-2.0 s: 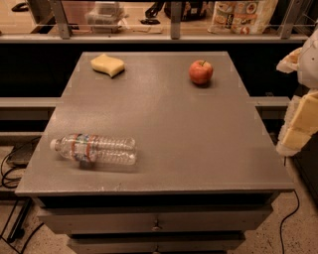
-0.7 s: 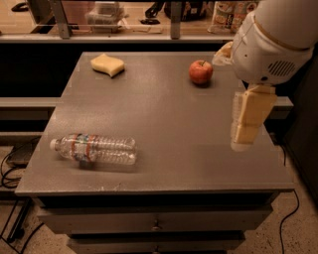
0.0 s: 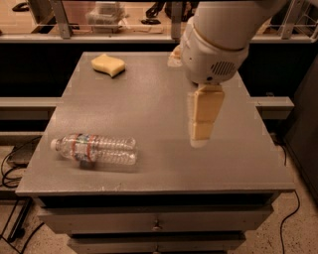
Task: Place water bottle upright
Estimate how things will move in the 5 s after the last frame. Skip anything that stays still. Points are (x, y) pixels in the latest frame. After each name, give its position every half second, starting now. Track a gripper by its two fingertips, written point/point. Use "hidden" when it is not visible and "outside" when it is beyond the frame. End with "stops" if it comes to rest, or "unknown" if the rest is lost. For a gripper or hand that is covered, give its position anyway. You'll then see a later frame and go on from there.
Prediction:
robot gripper with yellow fingers: (198, 146)/(171, 64) (169, 144)/(143, 63) (146, 145)/(121, 65) (127, 147)/(102, 68) (104, 152)/(82, 75) (101, 155)/(81, 79) (92, 163)/(77, 89) (92, 174)/(80, 103) (94, 183)/(85, 114) (93, 182)/(87, 123) (92, 173)/(88, 137)

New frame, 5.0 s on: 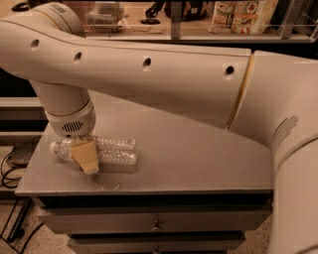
clear plastic water bottle: (95, 150) (92, 147) (90, 142) (91, 130) (98, 110) (105, 95) (105, 93) (113, 89) (121, 85) (127, 83) (128, 85)
robot gripper with yellow fingers: (92, 173)/(88, 137) (90, 165)/(88, 138) (88, 158)/(87, 133) (86, 145)/(88, 120) (92, 125)/(95, 97) (99, 109)/(103, 80) (98, 106)/(103, 77) (104, 101)/(109, 74) (110, 95)/(115, 71) (115, 91)/(120, 71) (115, 92)/(122, 73)

